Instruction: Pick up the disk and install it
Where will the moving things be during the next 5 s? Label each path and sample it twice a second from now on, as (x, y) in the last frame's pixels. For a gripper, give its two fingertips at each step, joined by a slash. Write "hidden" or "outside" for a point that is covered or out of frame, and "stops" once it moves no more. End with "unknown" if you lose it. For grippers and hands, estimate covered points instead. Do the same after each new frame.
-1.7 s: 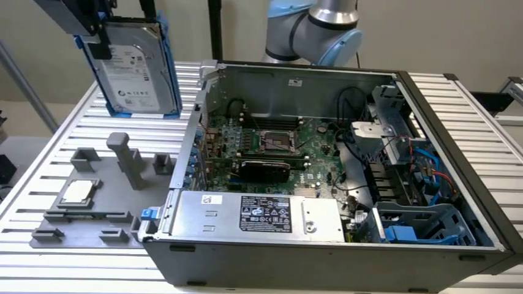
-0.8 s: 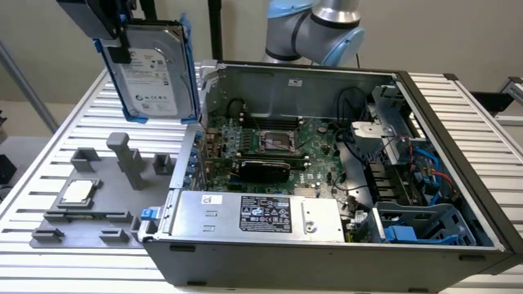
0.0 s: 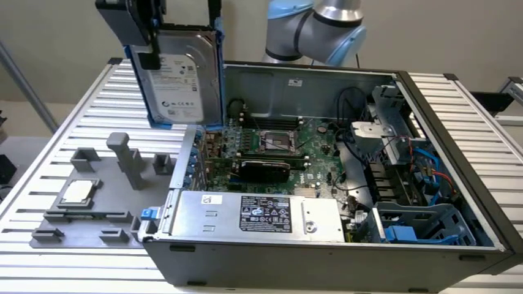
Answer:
hard disk in blue caddy: (181, 79) (198, 82) (215, 85) (232, 89) (251, 92) (270, 96) (289, 99) (309, 103) (328, 108) (348, 112) (364, 119)
gripper: (183, 71)/(183, 71) (202, 75)/(202, 75) (221, 79)/(221, 79) (241, 83)/(241, 83) (260, 86)/(260, 86) (280, 89)/(280, 89) (299, 92)/(299, 92) (319, 96)/(319, 96) (339, 101)/(339, 101) (359, 106)/(359, 106) (375, 114)/(375, 114)

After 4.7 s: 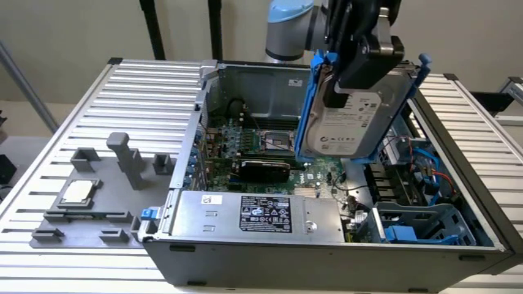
hard disk in blue caddy: (355, 114) (369, 122) (383, 129) (396, 138) (410, 148) (428, 154) (445, 159) (458, 163) (462, 166) stops
gripper: (366, 109)/(366, 109) (380, 118)/(380, 118) (393, 128)/(393, 128) (408, 139)/(408, 139) (424, 148)/(424, 148) (444, 154)/(444, 154) (462, 157)/(462, 157) (478, 161)/(478, 161) (482, 163)/(482, 163) stops

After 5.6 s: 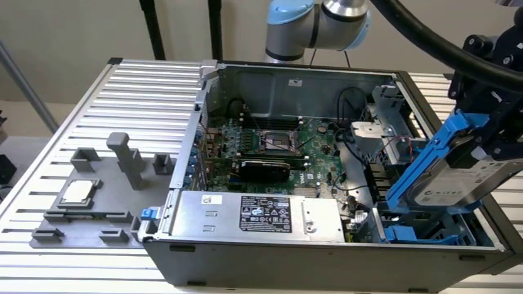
hard disk in blue caddy: (462, 167) (459, 170) (457, 173) (456, 174) (454, 176) (451, 179) (447, 183) (443, 186) (440, 190) (436, 193) (432, 197)
gripper: (479, 164)/(479, 164) (476, 167)/(476, 167) (474, 169)/(474, 169) (473, 170)/(473, 170) (472, 172)/(472, 172) (469, 175)/(469, 175) (466, 178)/(466, 178) (462, 181)/(462, 181) (457, 185)/(457, 185) (452, 189)/(452, 189) (448, 193)/(448, 193)

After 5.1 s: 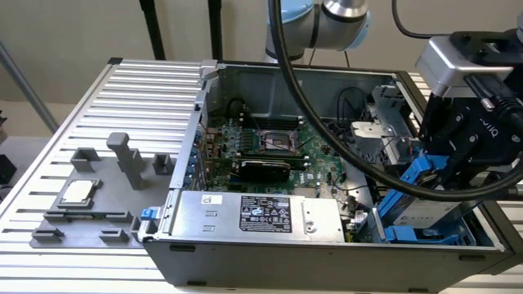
hard disk in blue caddy: (431, 198) (428, 202) (424, 206) (422, 209) (420, 211) (418, 213) (416, 215) (415, 216) (411, 221) (408, 226) (404, 231)
gripper: (447, 193)/(447, 193) (442, 198)/(442, 198) (438, 201)/(438, 201) (434, 204)/(434, 204) (430, 206)/(430, 206) (426, 209)/(426, 209) (424, 210)/(424, 210) (423, 211)/(423, 211) (423, 211)/(423, 211) (423, 210)/(423, 210) (414, 179)/(445, 237)

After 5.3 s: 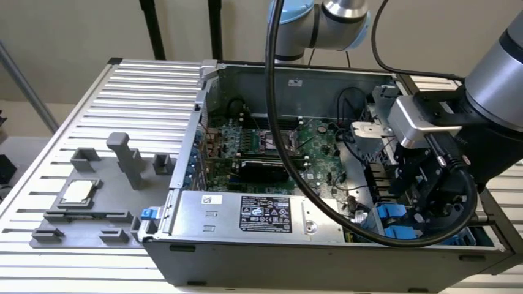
gripper: (414, 179)/(445, 237) (414, 179)/(445, 237) (414, 179)/(445, 237) (423, 211)/(423, 211) (430, 204)/(430, 204) (440, 197)/(440, 197) (454, 192)/(454, 192) (467, 190)/(467, 190) (477, 189)/(477, 189) (474, 190)/(474, 190) (468, 191)/(468, 191)

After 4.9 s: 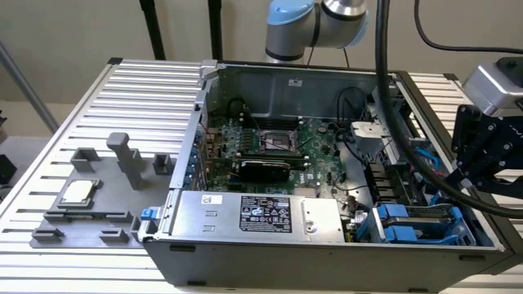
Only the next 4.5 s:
gripper: (469, 191)/(469, 191) (463, 191)/(463, 191) (455, 188)/(455, 188) (441, 157)/(473, 208) (432, 157)/(463, 209) (432, 161)/(463, 214) (437, 169)/(470, 225) (442, 174)/(476, 233) (452, 172)/(485, 231) (458, 171)/(492, 232)

